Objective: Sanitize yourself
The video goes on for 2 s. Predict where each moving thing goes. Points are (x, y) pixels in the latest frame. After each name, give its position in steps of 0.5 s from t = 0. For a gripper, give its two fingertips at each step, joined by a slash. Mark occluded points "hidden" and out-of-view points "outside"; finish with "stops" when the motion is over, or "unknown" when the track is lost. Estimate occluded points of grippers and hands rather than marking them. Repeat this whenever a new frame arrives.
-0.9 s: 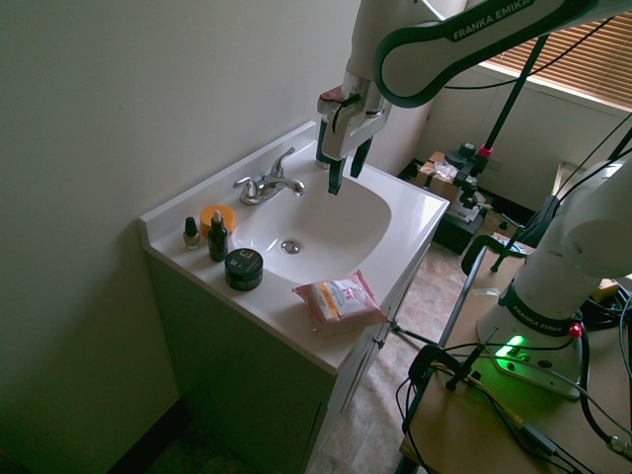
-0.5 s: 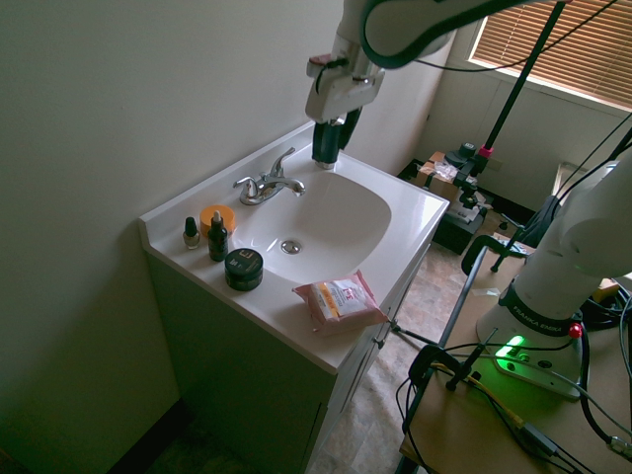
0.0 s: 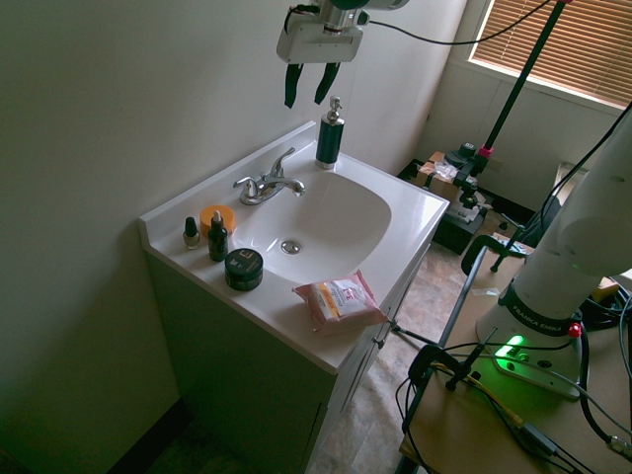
robot gripper: (289, 107)/(318, 104) (310, 95)/(330, 94) (327, 93)/(333, 94) (333, 97)/(337, 97) (334, 102)/(337, 102)

